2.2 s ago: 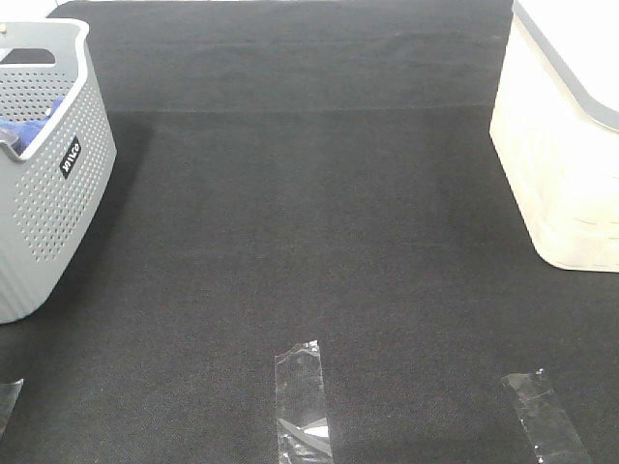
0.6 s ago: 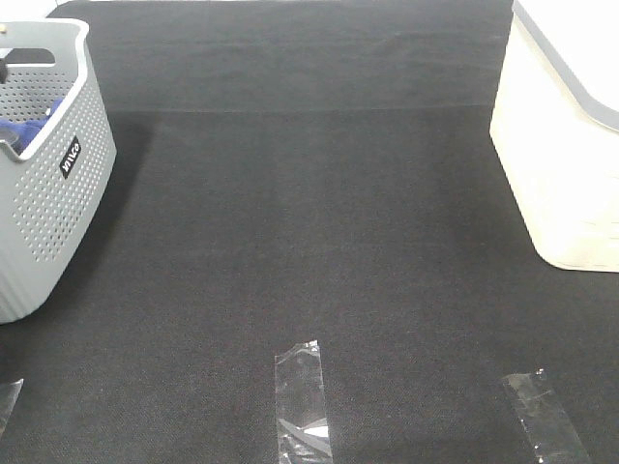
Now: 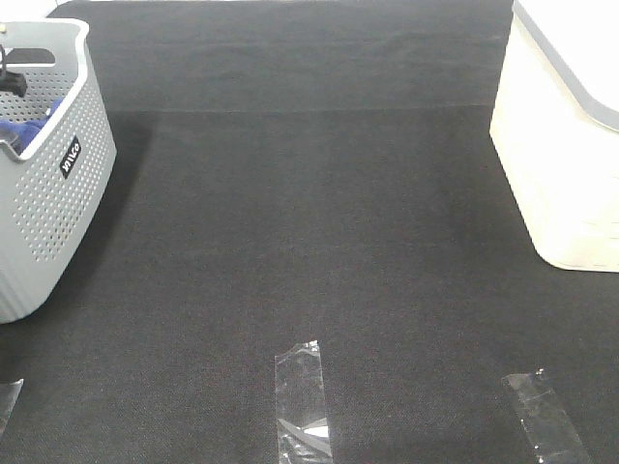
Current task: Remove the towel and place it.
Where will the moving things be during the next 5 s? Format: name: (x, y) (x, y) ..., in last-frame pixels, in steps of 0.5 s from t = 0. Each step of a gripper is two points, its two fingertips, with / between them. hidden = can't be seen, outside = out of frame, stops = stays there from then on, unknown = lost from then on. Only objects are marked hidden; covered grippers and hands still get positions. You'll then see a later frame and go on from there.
grey-purple towel: (8, 138) (8, 138) (8, 138) (8, 138) (8, 138) (7, 136) (6, 131) hidden (27, 68) (99, 74) (170, 80)

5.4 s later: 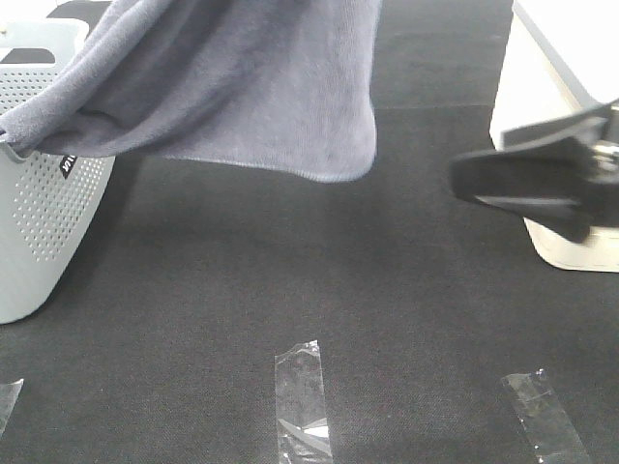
grey-purple towel: (227, 85) (243, 96) (259, 107) (266, 108) (264, 112) (264, 115) (265, 116) (273, 124) (283, 135) (297, 135) (356, 130)
right gripper: (452, 178)/(503, 139) (412, 162)/(446, 146) (396, 184)/(428, 157) (383, 200)/(414, 173) (359, 221)/(405, 181) (334, 261)/(396, 208) (342, 257)/(387, 224) (363, 245)/(369, 239) (404, 220)/(403, 211) (479, 137)/(475, 128) (538, 12)/(535, 5)

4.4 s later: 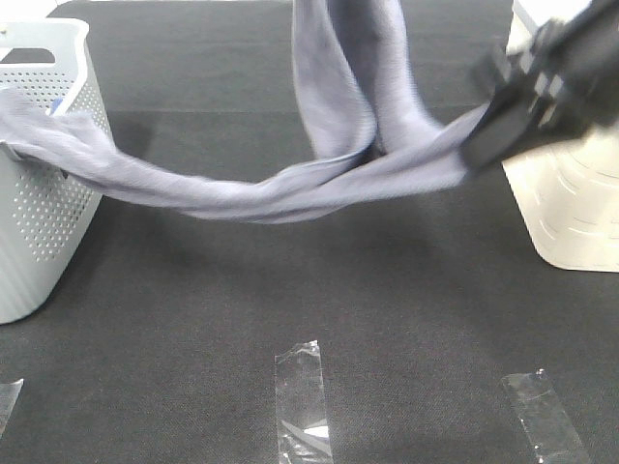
grey-purple towel: (285, 135) (344, 131) (326, 95) (329, 72) (329, 69) (327, 81) (311, 99) (311, 165) (330, 201) (347, 235) (356, 302)
left gripper: outside outside outside outside outside outside (133, 4)/(140, 5) (148, 138)/(156, 138) (149, 239)/(157, 239) (148, 338)/(157, 338) (153, 462)/(162, 462)
right gripper: (467, 162)/(463, 153) (526, 37)/(523, 29) outside outside outside outside outside (475, 116)/(482, 117) (523, 216)/(531, 218) (576, 323)/(585, 325) (617, 411)/(617, 411)

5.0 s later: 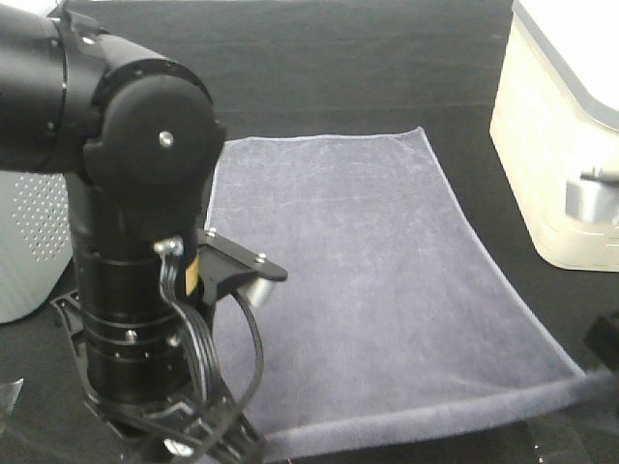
grey-purple towel: (356, 302) (353, 320) (346, 320) (339, 319) stops
left gripper: (153, 462)/(162, 462) (127, 462)/(142, 462) (113, 462)/(142, 462) (100, 462)/(144, 462) (92, 462)/(145, 462) (116, 322)/(170, 331) (137, 222)/(191, 235) (154, 186)/(206, 194) (170, 150)/(220, 153) (185, 152)/(232, 150) (184, 168)/(227, 168)
right gripper: (617, 411)/(617, 411) (617, 461)/(617, 461) (617, 462)/(617, 462) (617, 462)/(617, 462) (617, 462)/(617, 462) (559, 308)/(595, 304) (506, 202)/(562, 197) (465, 174)/(515, 167) (424, 145)/(468, 138) (408, 134)/(449, 127) (408, 134)/(449, 127)

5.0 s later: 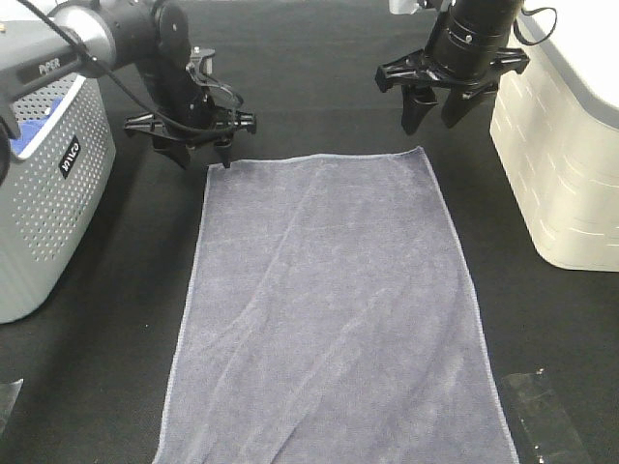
left gripper: (184, 168)/(227, 168) (191, 172)/(227, 172) (196, 175)/(227, 175) (204, 177)/(218, 178) (206, 177)/(212, 178) stops
right gripper: (408, 134)/(449, 127) (408, 134)/(449, 127) (409, 134)/(449, 127) (409, 134)/(450, 127) (402, 122)/(441, 115) (399, 137)/(435, 129) (400, 157)/(435, 148) (401, 158)/(436, 151) (403, 160)/(433, 153) (403, 172)/(424, 167) (409, 172)/(416, 170)

